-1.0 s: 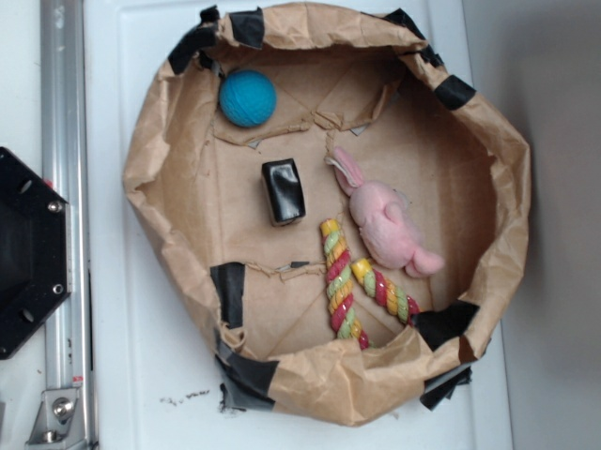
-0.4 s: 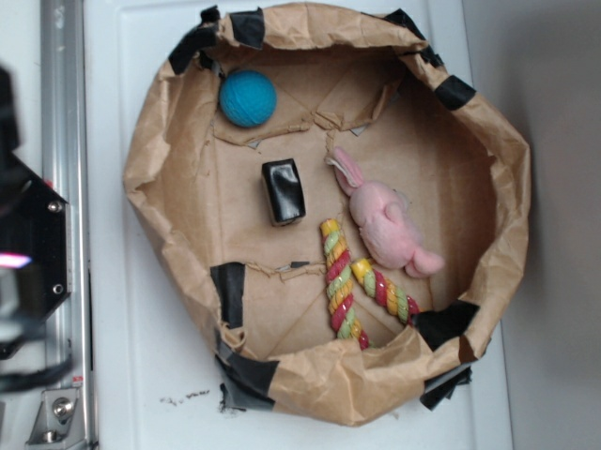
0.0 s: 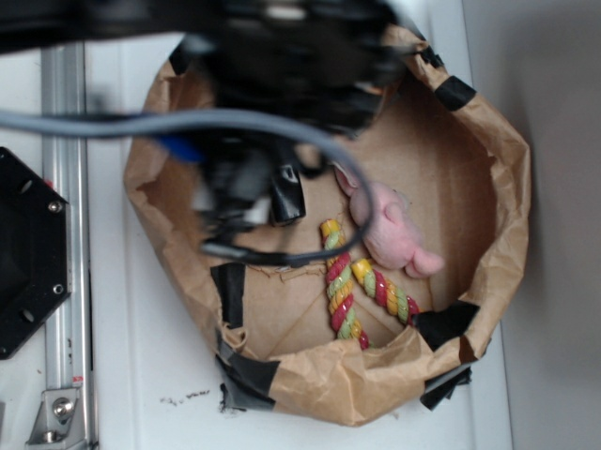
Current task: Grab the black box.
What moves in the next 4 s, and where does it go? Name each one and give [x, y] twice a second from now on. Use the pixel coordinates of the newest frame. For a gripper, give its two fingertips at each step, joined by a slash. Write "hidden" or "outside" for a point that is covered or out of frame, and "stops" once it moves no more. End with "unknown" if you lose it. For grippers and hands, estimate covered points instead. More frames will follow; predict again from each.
black box: [284, 192] hidden hidden hidden [293, 207] [293, 207] [293, 207] hidden hidden
black robot gripper: [343, 94]/[254, 108] [366, 138]/[273, 168] [343, 145]/[254, 188] [334, 140]/[257, 202] [343, 127]/[249, 180] [344, 86]/[259, 123] [352, 117]/[263, 150] [354, 188]/[268, 225] [349, 189]/[267, 227]

